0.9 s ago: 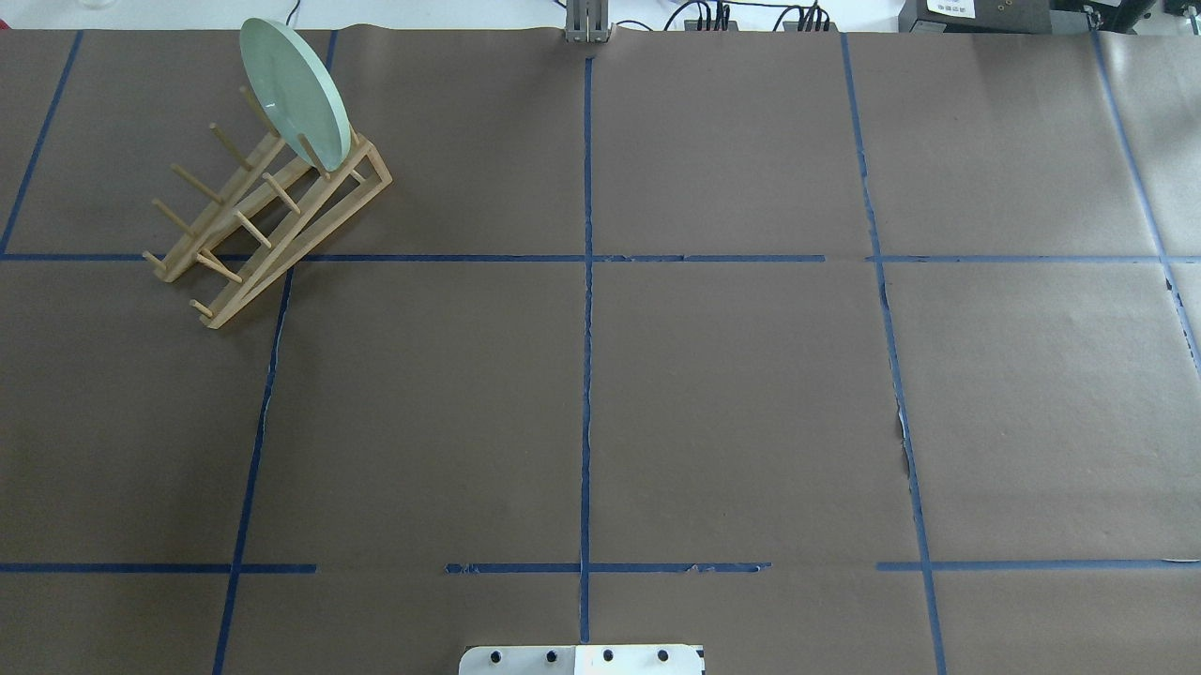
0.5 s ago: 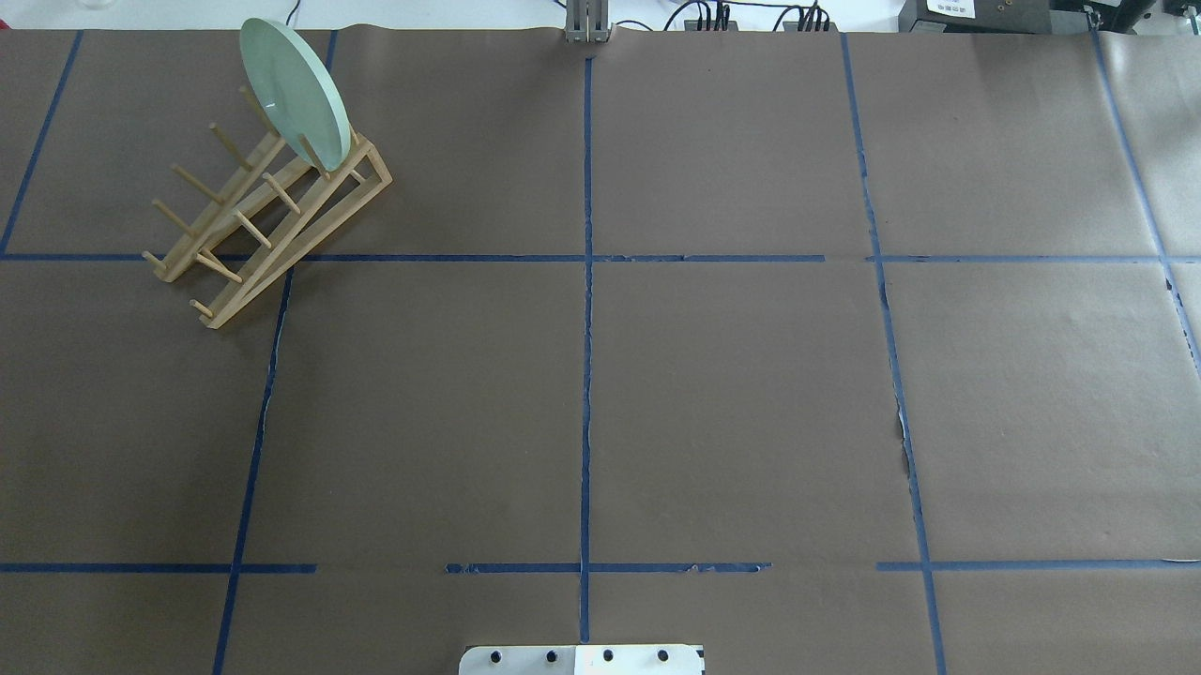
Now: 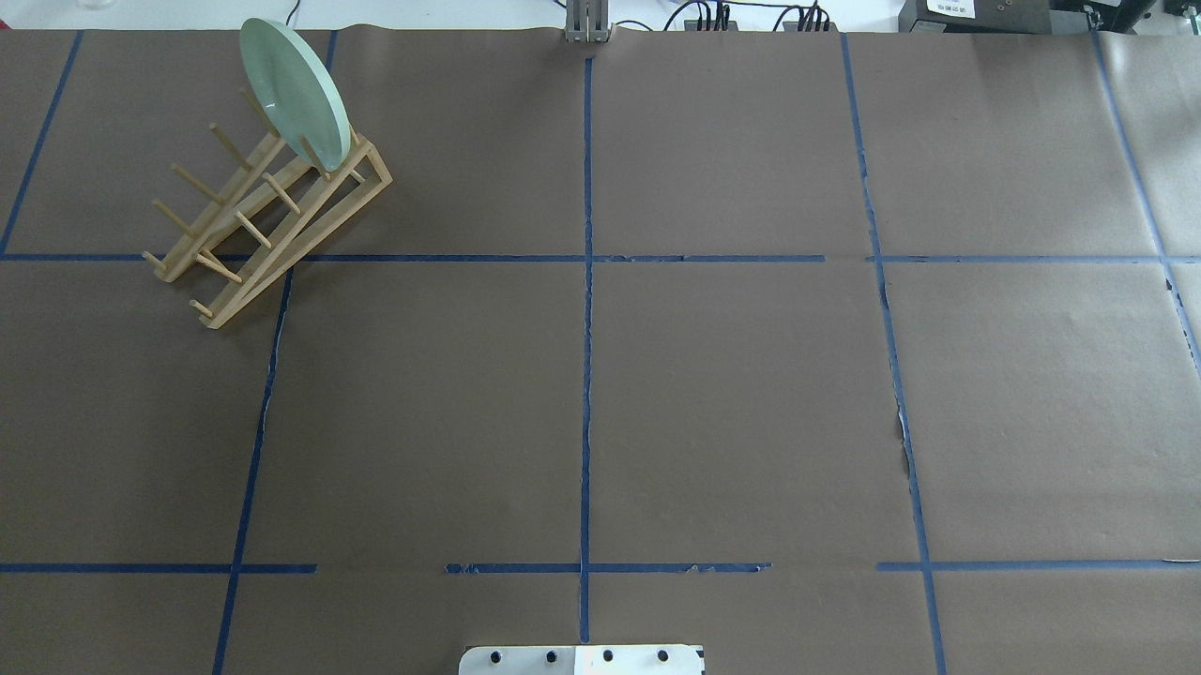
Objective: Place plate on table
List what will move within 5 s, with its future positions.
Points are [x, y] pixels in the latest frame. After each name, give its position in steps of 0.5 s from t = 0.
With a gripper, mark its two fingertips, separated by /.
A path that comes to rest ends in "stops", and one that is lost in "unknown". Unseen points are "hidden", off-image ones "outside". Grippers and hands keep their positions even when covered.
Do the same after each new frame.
pale green plate: [295, 94] [295, 94] [295, 94] [295, 94] [295, 94] [295, 94] [295, 94] [284, 72] [282, 53] [298, 50] [373, 177]
wooden dish rack: [268, 216] [268, 216] [268, 216] [268, 216] [268, 216] [268, 216] [268, 216] [259, 200] [251, 188] stops
black robot gripper: outside outside outside [71, 23]/[64, 10] [201, 38]/[194, 27] [238, 38]/[237, 22] [267, 36]/[274, 15] outside outside outside [407, 178]/[426, 169]

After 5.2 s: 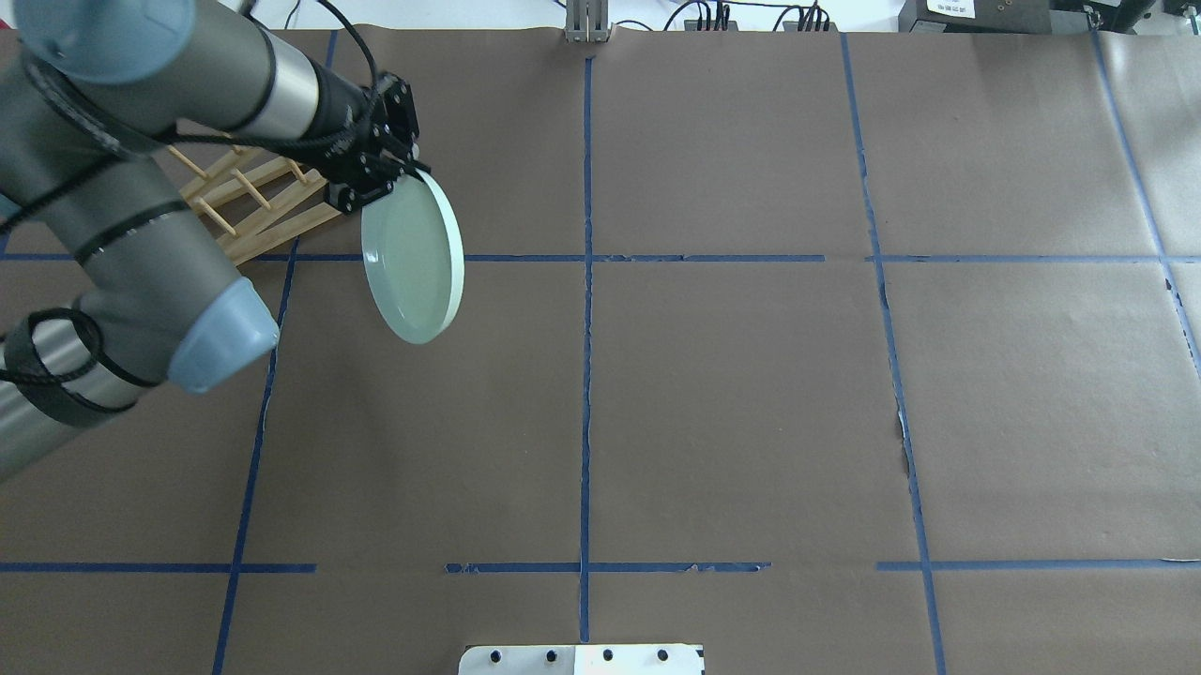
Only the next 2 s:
pale green plate: [413, 255] [423, 411] [409, 420] stops
black robot gripper: [407, 178]/[426, 169] [445, 348]/[460, 340] [424, 304]/[436, 288] [403, 197]/[417, 173] outside

